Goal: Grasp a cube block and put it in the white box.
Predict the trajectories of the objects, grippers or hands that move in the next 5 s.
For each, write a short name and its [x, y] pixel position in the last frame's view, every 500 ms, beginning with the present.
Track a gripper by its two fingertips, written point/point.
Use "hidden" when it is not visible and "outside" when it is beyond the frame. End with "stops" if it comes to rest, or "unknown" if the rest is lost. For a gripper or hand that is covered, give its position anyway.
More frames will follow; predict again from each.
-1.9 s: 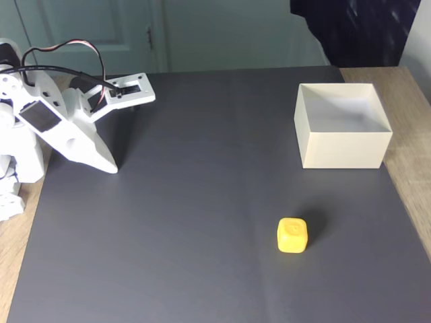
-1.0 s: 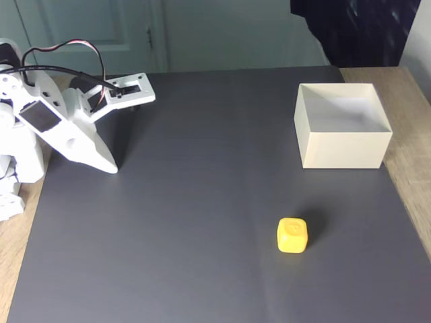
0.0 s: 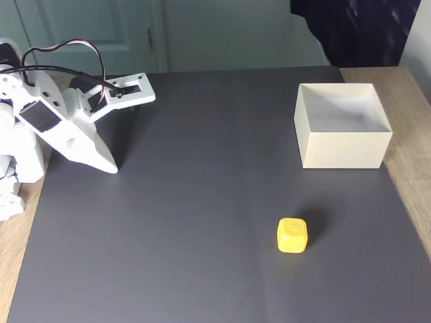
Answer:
gripper: [116, 169]/[116, 169] [116, 169]/[116, 169] [116, 169]/[116, 169] [116, 180]/[116, 180] [137, 176]/[137, 176] [174, 156]/[175, 155] [251, 175]/[259, 169] [296, 240]/[313, 230] [294, 243]/[327, 224] [302, 253]/[337, 234] [297, 260]/[334, 242]

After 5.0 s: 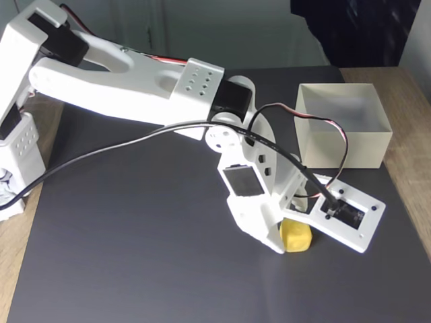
yellow cube: [295, 235] [296, 234] [298, 233] [300, 222] [303, 204] [313, 148] [345, 58] [356, 53] [350, 80] [351, 87] [344, 113]
gripper: [297, 260]/[334, 242] [303, 260]/[334, 244] [302, 257]/[327, 244] [299, 252]/[320, 241] [291, 247]/[311, 238] [316, 172]/[334, 158] [346, 58]/[359, 36] [371, 72]/[381, 53] [364, 97]/[374, 79] [371, 96]/[386, 67] [348, 98]/[349, 97]

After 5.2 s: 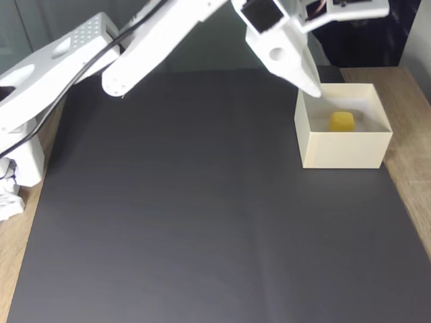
gripper: [335, 85]/[335, 85] [323, 41]/[323, 41] outside outside [196, 42]/[196, 41] [173, 110]/[173, 110] [153, 152]/[153, 152] [140, 176]/[140, 176] [115, 192]/[115, 192] stops

